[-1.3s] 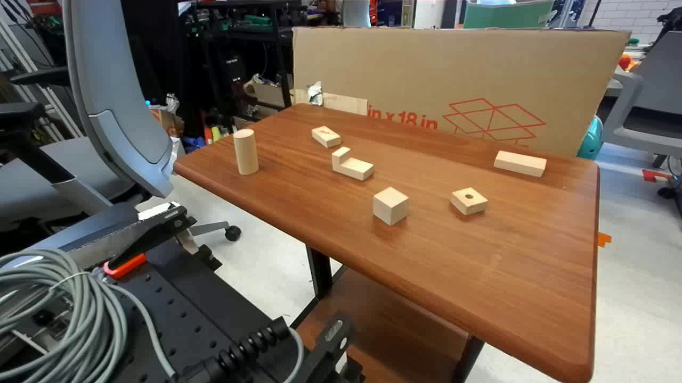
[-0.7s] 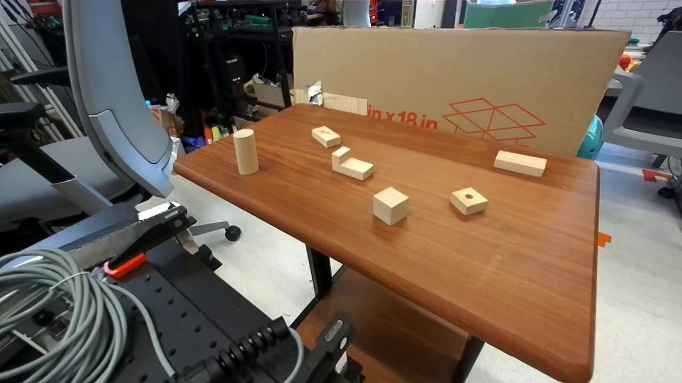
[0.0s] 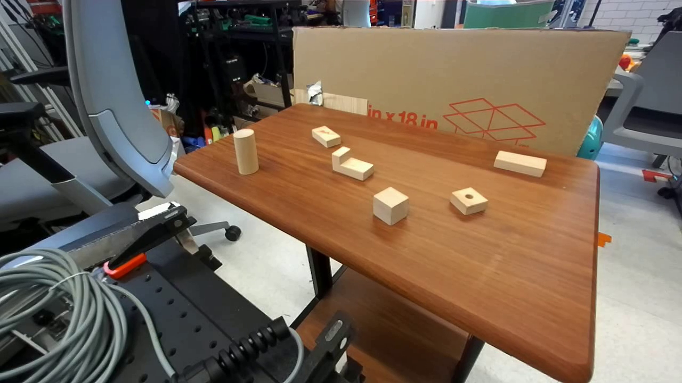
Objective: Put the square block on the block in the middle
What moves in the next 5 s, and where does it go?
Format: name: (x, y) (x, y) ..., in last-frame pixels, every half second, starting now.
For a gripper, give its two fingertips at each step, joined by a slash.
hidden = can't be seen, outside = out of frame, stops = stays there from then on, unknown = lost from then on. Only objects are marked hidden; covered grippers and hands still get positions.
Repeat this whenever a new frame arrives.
wooden cube: (391, 206) (391, 206) (391, 206) (391, 206) (391, 206) (391, 206) (391, 206) (392, 204) (396, 198) (399, 192) (396, 153)
gripper: outside outside outside outside (437, 118)/(375, 91) (434, 160)/(380, 130) (425, 193)/(374, 163) (426, 219)/(375, 188) (409, 226)/(377, 206) (408, 213)/(389, 202) (410, 160)/(391, 152)

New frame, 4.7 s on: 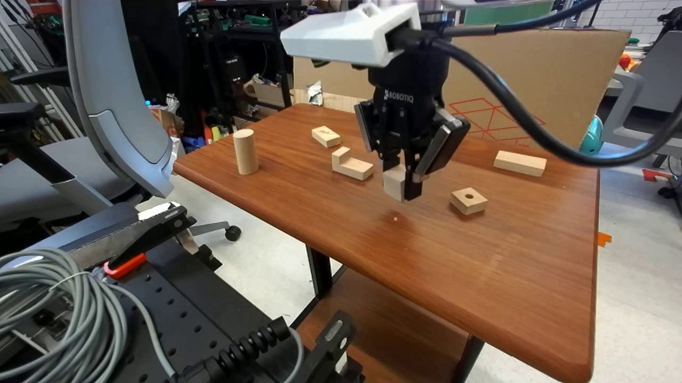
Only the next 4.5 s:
wooden cube: (400, 183) (393, 140) (376, 130) (366, 143) (362, 149) (362, 154) stops
gripper: (411, 197)/(392, 187) (404, 153)/(386, 146) (386, 142)/(369, 136) (376, 156)/(360, 150) (372, 162)/(356, 157) (372, 168)/(355, 163) (373, 168)/(357, 163) (383, 164)/(347, 154) (437, 119)/(381, 111) (477, 74)/(404, 69)

